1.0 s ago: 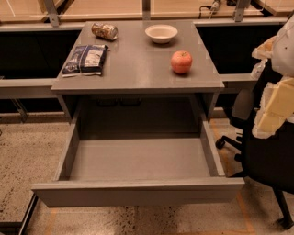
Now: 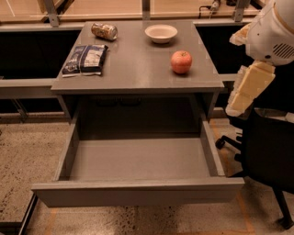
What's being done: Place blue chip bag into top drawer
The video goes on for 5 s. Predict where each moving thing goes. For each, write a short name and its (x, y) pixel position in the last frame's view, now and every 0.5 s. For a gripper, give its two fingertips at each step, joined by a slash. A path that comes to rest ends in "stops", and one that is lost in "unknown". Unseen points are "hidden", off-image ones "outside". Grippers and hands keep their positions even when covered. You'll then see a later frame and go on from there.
robot gripper with yellow fingers: (232, 113)/(232, 40) (207, 104)/(212, 38) (182, 95)/(192, 36) (161, 87)/(174, 35) (146, 82)/(161, 35) (131, 77)/(149, 35) (126, 76)/(145, 34) (121, 76)/(141, 36) (106, 75)/(129, 44) (97, 74)/(118, 46) (91, 73)/(110, 48)

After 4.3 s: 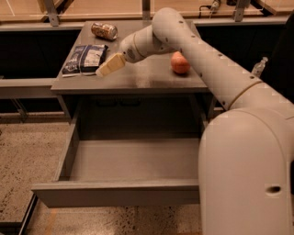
blue chip bag: (86, 60) (85, 60) (84, 60) (85, 59) (90, 58) (94, 57) (101, 59) (115, 68) (122, 73) (123, 79) (125, 97)
robot gripper with yellow fingers: (99, 74)/(120, 45) (93, 73)/(113, 47) (87, 73)/(105, 49) (87, 69)/(97, 53) (94, 62)/(97, 54) (100, 57)/(103, 51) (107, 56)/(111, 50) (122, 63)/(126, 57) (127, 67)/(130, 61) (127, 73)/(130, 67) (129, 90)/(132, 84)

